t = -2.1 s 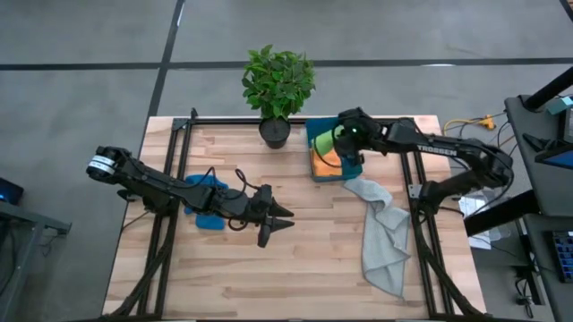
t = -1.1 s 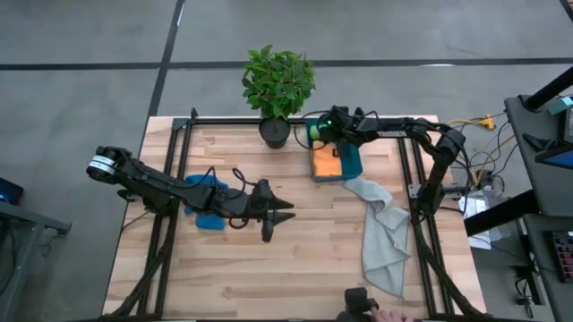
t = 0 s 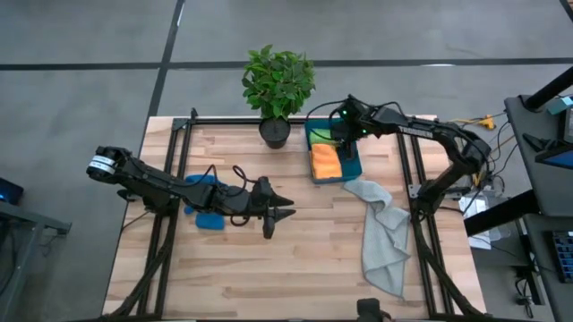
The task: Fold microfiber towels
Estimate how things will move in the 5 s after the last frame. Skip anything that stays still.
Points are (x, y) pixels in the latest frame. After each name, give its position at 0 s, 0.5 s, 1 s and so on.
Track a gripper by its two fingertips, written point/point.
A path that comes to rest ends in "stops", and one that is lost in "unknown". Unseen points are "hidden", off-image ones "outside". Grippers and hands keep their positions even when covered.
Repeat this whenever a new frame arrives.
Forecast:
robot's left gripper: (293, 203)/(295, 210) (294, 203)/(296, 210) (294, 204)/(296, 211) (294, 203)/(296, 210) (295, 202)/(297, 209) (295, 201)/(297, 208) (295, 200)/(297, 206) (278, 197)/(281, 204) (240, 199)/(243, 205) (219, 194)/(226, 197) (223, 193)/(229, 197)
robot's right gripper: (337, 144)/(337, 137) (337, 145)/(337, 145) (333, 139)/(333, 139) (324, 136)/(324, 136) (335, 130)/(335, 130) (323, 146)/(323, 146) (323, 143)/(323, 143) (349, 143)/(349, 143) (345, 159)/(345, 159) (329, 157)/(329, 157) (319, 166)/(319, 166)

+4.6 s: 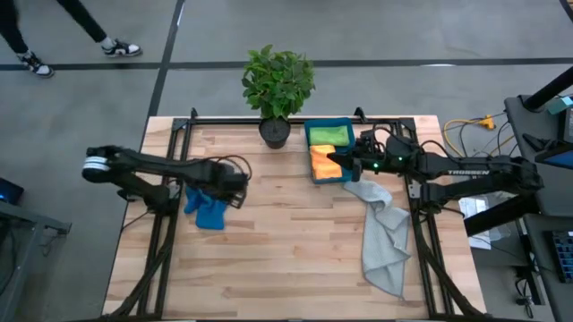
blue microfiber towel: (207, 201) (207, 202) (208, 202) (218, 197) (244, 185) (271, 172) (282, 186) (283, 192) (285, 187) (283, 180) (278, 177)
robot's left gripper: (219, 193)/(226, 196) (227, 194)/(232, 197) (224, 196)/(230, 199) (231, 207)/(231, 207) (255, 215)/(255, 215) (262, 167)/(262, 167) (273, 154)/(273, 154) (279, 150)/(279, 150) (278, 146)/(278, 146) (271, 149)/(271, 149) (270, 148)/(270, 148)
robot's right gripper: (326, 155)/(326, 155) (320, 170)/(320, 170) (321, 179)/(321, 179) (323, 194)/(323, 194) (324, 196)/(324, 196) (290, 192)/(290, 185) (271, 185)/(273, 172) (273, 171)/(278, 159) (281, 180)/(285, 169) (285, 211)/(284, 205) (280, 200)/(281, 194)

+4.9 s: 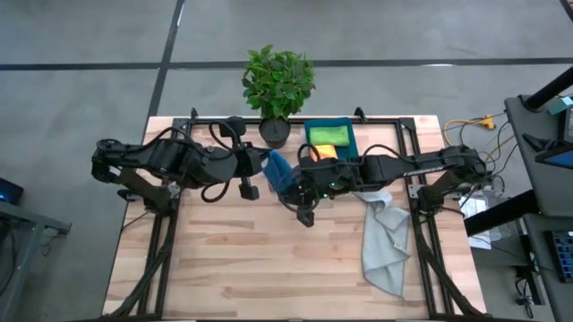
blue microfiber towel: (281, 174) (266, 188) (261, 195) (264, 197) (267, 199) (266, 195) (273, 195) (303, 202) (309, 236) (313, 238) (314, 227)
robot's left gripper: (271, 149)/(271, 149) (251, 158)/(251, 158) (260, 174)/(260, 174) (260, 176)/(260, 176) (259, 176)/(259, 176) (258, 175)/(258, 175) (241, 179)/(241, 179) (235, 195)/(235, 195) (256, 235)/(256, 235) (291, 238)/(292, 245) (308, 234)/(313, 246)
robot's right gripper: (280, 199)/(281, 195) (281, 201)/(283, 191) (279, 200)/(283, 191) (275, 201)/(279, 195) (270, 202)/(272, 200) (273, 191)/(274, 190) (307, 185)/(307, 185) (320, 191)/(320, 191) (324, 230)/(324, 230) (323, 227)/(323, 227) (323, 211)/(323, 211)

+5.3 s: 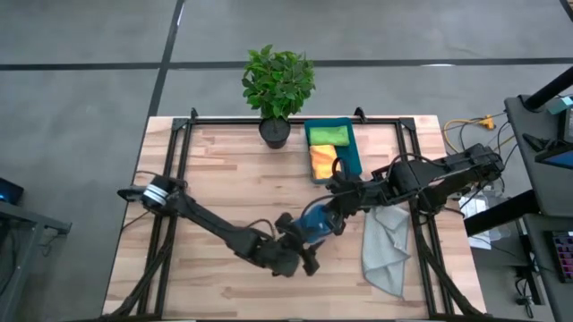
blue microfiber towel: (314, 224) (315, 221) (318, 215) (325, 218) (331, 221) (326, 219) (312, 211) (300, 211) (293, 246) (286, 270) (284, 259)
robot's left gripper: (317, 229)/(324, 239) (318, 221)/(326, 229) (306, 205)/(314, 213) (329, 219)/(336, 230) (321, 202)/(329, 210) (309, 206)/(317, 214) (300, 206)/(300, 206) (271, 173)/(271, 173) (252, 213)/(252, 213) (250, 255)/(250, 255) (257, 224)/(257, 224)
robot's right gripper: (323, 209)/(323, 209) (326, 211)/(326, 211) (336, 214)/(336, 214) (342, 208)/(342, 208) (342, 211)/(342, 211) (342, 211)/(342, 211) (342, 211)/(342, 211) (338, 197)/(338, 197) (329, 232)/(329, 232) (325, 265)/(325, 265) (326, 227)/(326, 227)

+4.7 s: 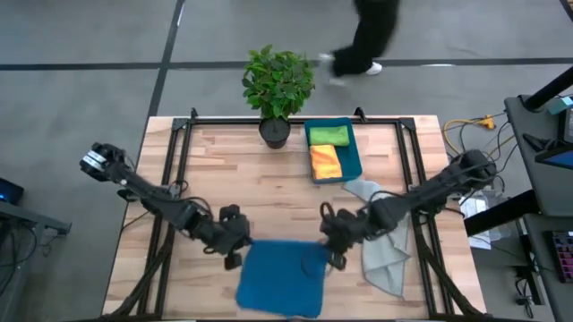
blue microfiber towel: (283, 277) (285, 250) (286, 236) (287, 236) (287, 236) (287, 236) (288, 240) (289, 254) (292, 257) (295, 252) (295, 247)
robot's left gripper: (252, 242)/(252, 242) (258, 213)/(258, 213) (257, 180)/(260, 189) (241, 243)/(234, 254) (243, 260)/(235, 270) (248, 261)/(239, 271) (245, 265)/(244, 265) (239, 272)/(239, 272) (242, 267)/(242, 267) (255, 242)/(255, 242) (259, 229)/(259, 229)
robot's right gripper: (325, 248)/(325, 248) (325, 217)/(325, 217) (322, 195)/(325, 191) (313, 260)/(313, 252) (311, 295)/(308, 282) (325, 284)/(322, 270) (325, 279)/(324, 273) (322, 291)/(322, 291) (325, 296)/(325, 296) (333, 274)/(333, 274) (334, 252)/(334, 252)

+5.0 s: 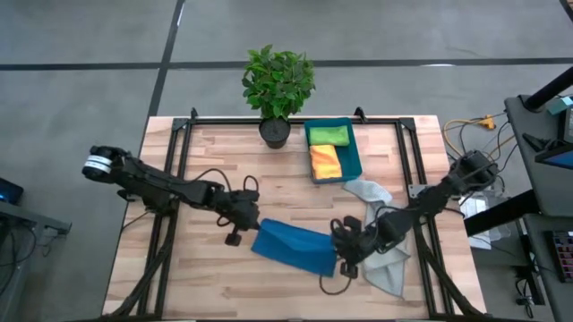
blue microfiber towel: (295, 247) (296, 247) (297, 240) (297, 240) (297, 246) (297, 255) (292, 258) (292, 258) (285, 234) stops
robot's left gripper: (259, 229)/(259, 229) (260, 223)/(260, 223) (262, 211)/(262, 213) (262, 224)/(260, 230) (258, 254)/(258, 254) (272, 289)/(272, 289) (295, 252)/(295, 252) (300, 230)/(300, 230) (276, 209)/(276, 209) (258, 234)/(258, 234) (250, 260)/(249, 261)
robot's right gripper: (334, 252)/(334, 252) (337, 246)/(337, 246) (336, 237)/(337, 235) (322, 246)/(325, 241) (327, 246)/(327, 245) (324, 221)/(324, 221) (338, 242)/(338, 242) (341, 264)/(341, 264) (328, 245)/(328, 245) (305, 251)/(306, 248) (293, 275)/(292, 263)

